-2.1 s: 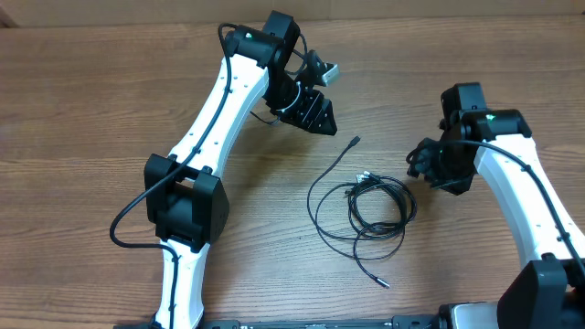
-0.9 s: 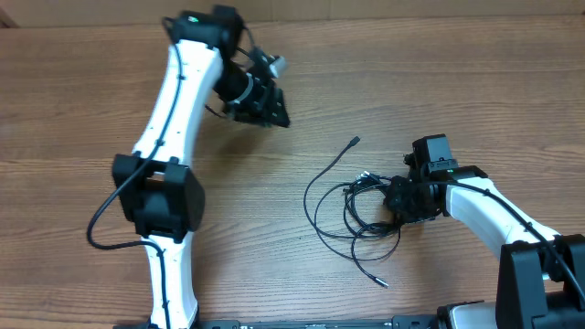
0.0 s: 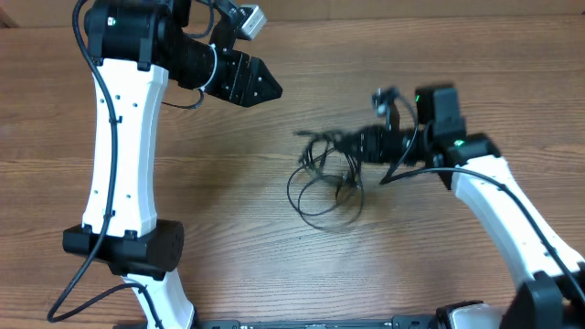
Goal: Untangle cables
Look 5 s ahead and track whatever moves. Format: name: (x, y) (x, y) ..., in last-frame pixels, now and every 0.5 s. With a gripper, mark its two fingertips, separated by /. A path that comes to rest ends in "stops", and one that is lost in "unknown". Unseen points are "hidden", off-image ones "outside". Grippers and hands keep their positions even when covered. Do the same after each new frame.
thick black cable with silver plugs: (327, 159) (322, 144) (319, 142) (318, 134) (316, 126) (278, 116) (250, 101) (290, 86) (307, 100) stops
thin black cable with white tag: (327, 183) (324, 169) (322, 167) (322, 161) (321, 156) (303, 149) (291, 143) (316, 144) (324, 151) stops
black USB cable: (323, 179) (318, 166) (316, 162) (316, 155) (316, 149) (295, 142) (280, 134) (306, 127) (317, 136) stops
robot's left gripper: (264, 87)/(283, 92) (284, 93)/(302, 107) (306, 102)/(321, 121) (308, 100)/(326, 111) (279, 93)/(304, 94) (259, 88)/(259, 88) (242, 67)/(242, 67) (279, 70)/(279, 70) (300, 81)/(300, 81) (300, 83)/(300, 83) (300, 75)/(300, 75)
robot's right gripper: (336, 143)/(336, 143) (332, 126)/(332, 126) (330, 130)/(330, 130) (329, 133)/(329, 133) (330, 136)/(330, 136) (366, 151)/(366, 151) (416, 163)/(423, 167) (379, 138)/(398, 145) (377, 136)/(411, 147) (380, 136)/(416, 147) (380, 136)/(416, 147)

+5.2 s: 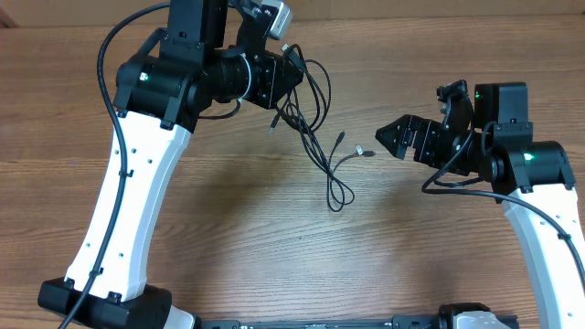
thick black cable with silver plugs: (306, 98) (306, 99) (305, 101) (302, 106) (303, 101) (305, 101) (307, 101) (293, 109) (299, 126) (326, 146) (352, 166)
thin black cable with white tag: (324, 149) (324, 150) (324, 151) (322, 153) (323, 150) (325, 151) (325, 151) (328, 155) (332, 165) (337, 177) (343, 189)
black USB cable: (316, 133) (316, 134) (316, 136) (314, 139) (315, 135) (318, 137) (319, 137) (317, 141) (323, 155) (336, 172) (349, 190)
robot's left gripper: (300, 76)/(300, 76) (300, 77)/(300, 77) (299, 80)/(299, 80) (297, 84)/(297, 84) (298, 79)/(298, 79) (298, 76)/(298, 76) (302, 76)/(302, 76) (292, 87)/(292, 87) (206, 94)/(206, 94) (259, 100)/(286, 106) (310, 119)/(330, 121)
robot's right gripper: (380, 136)/(416, 147) (380, 136)/(416, 147) (380, 136)/(416, 147) (380, 136)/(416, 147) (380, 136)/(416, 147) (378, 125)/(410, 144) (343, 149)/(359, 150) (331, 170)/(331, 170) (394, 157)/(394, 157) (376, 143)/(376, 143) (378, 142)/(378, 142)

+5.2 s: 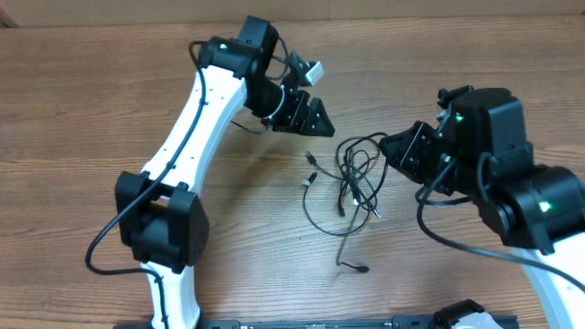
thick black cable with silver plugs: (363, 174) (363, 173) (363, 172) (358, 167) (315, 130) (337, 152) (360, 175) (368, 184) stops
thin black cable with white tag: (345, 194) (342, 193) (340, 193) (338, 174) (291, 126) (312, 144) (334, 163) (343, 170) stops
black USB cable: (354, 196) (354, 199) (354, 201) (352, 195) (320, 146) (329, 160) (339, 174) (343, 179) stops
robot's left gripper: (314, 130)/(333, 132) (331, 151)/(352, 152) (341, 150)/(341, 150) (332, 115)/(332, 115) (227, 51)/(227, 51) (157, 41)/(158, 41) (173, 59)/(173, 59) (260, 87)/(267, 86) (306, 145)/(319, 151) (319, 180)/(333, 189) (320, 184)/(332, 192)
robot's right gripper: (383, 146)/(383, 146) (407, 158)/(407, 158) (424, 159)/(424, 159) (417, 160)/(417, 160) (417, 164)/(417, 164) (425, 186)/(425, 186) (427, 173)/(439, 180) (416, 143)/(439, 158) stops

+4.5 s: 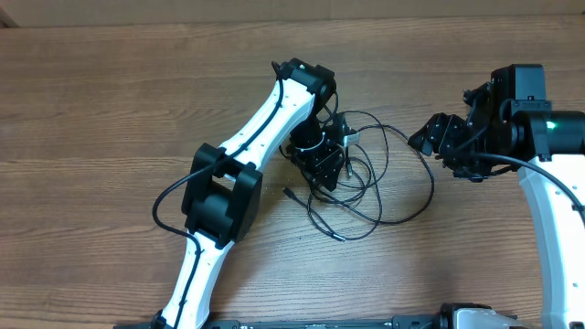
thick black cable with silver plugs: (368, 184) (368, 184) (363, 168) (337, 102) (319, 110) (320, 117) (323, 110) (323, 99) (320, 96) (315, 104) (310, 111)
thin black cable with white tag: (343, 170) (343, 170) (338, 155) (338, 116) (331, 122) (325, 139) (328, 144) (332, 144) (330, 142) (322, 141) (314, 140)
black USB cable: (343, 179) (343, 179) (342, 179) (329, 133) (312, 137) (308, 142) (318, 146) (322, 144) (319, 142) (310, 143) (301, 143)
robot's left gripper: (319, 180)/(333, 189) (320, 184)/(332, 192) (326, 173)/(326, 173) (327, 90)/(328, 90) (312, 79)/(312, 79) (325, 81)/(326, 81) (304, 66)/(304, 66) (296, 55)/(296, 55) (292, 22)/(292, 22) (288, 22)/(288, 22) (279, 19)/(279, 19)
robot's right gripper: (412, 143)/(441, 160) (412, 143)/(442, 160) (411, 143)/(441, 160) (398, 130)/(423, 146) (366, 124)/(383, 132) (342, 123)/(363, 131) (370, 121)/(370, 121) (372, 123)/(372, 123) (377, 89)/(389, 92) (359, 91)/(379, 92) (351, 103)/(367, 100)

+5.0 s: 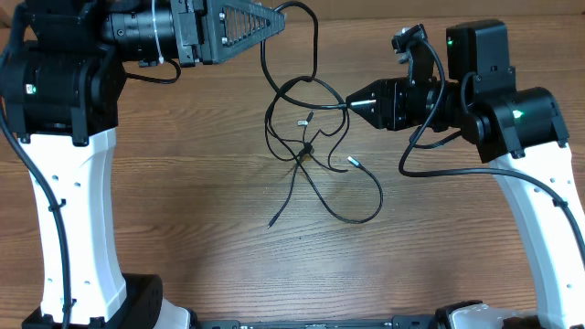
thick black cable with silver plugs: (310, 111) (306, 107) (289, 94) (250, 67) (197, 62) (199, 77) (187, 73) (150, 89) (144, 112) (159, 140) (167, 149)
thin black cable with white tag: (314, 140) (316, 140) (343, 140) (412, 140) (441, 151) (425, 151) (420, 153) (409, 148) (404, 146) stops
black USB cable: (301, 143) (301, 139) (331, 132) (405, 124) (426, 132) (409, 150) (402, 157) (397, 149) (394, 144) (393, 140) (393, 139)
robot's left gripper: (279, 19)/(279, 19) (278, 13)/(278, 13) outside outside (31, 19)/(31, 18) (46, 4)/(46, 4) outside outside (195, 82)/(195, 82) (192, 111)/(192, 111) (197, 118)/(200, 117)
robot's right gripper: (351, 103)/(367, 100) (336, 99)/(348, 93) (379, 89)/(379, 89) (487, 119)/(487, 119) (526, 130)/(526, 130) (470, 111)/(470, 111) (447, 116)/(447, 116) (418, 118)/(426, 123) (417, 108)/(449, 125) stops

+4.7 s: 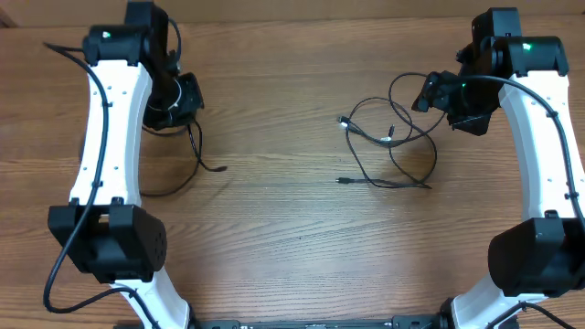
thick black cable with silver plugs: (165, 151) (168, 148) (172, 145) (174, 143) (166, 136) hidden (57, 159) (53, 159) (48, 159) stops
robot's left gripper: (193, 123)/(194, 123) (172, 120)/(190, 109) (125, 145)/(142, 130) (134, 194)/(147, 178) (123, 169)/(123, 169) outside outside outside outside/(14, 70) (181, 77)/(225, 66) (370, 125)/(404, 144)
robot's right gripper: (416, 108)/(451, 124) (415, 107)/(450, 123) (414, 106)/(449, 123) (414, 108)/(449, 124) (414, 108)/(449, 124) (414, 109)/(449, 125) (414, 110)/(449, 126) (414, 109)/(449, 125) (414, 108)/(449, 124) (422, 104)/(456, 122) (497, 104)/(521, 134)

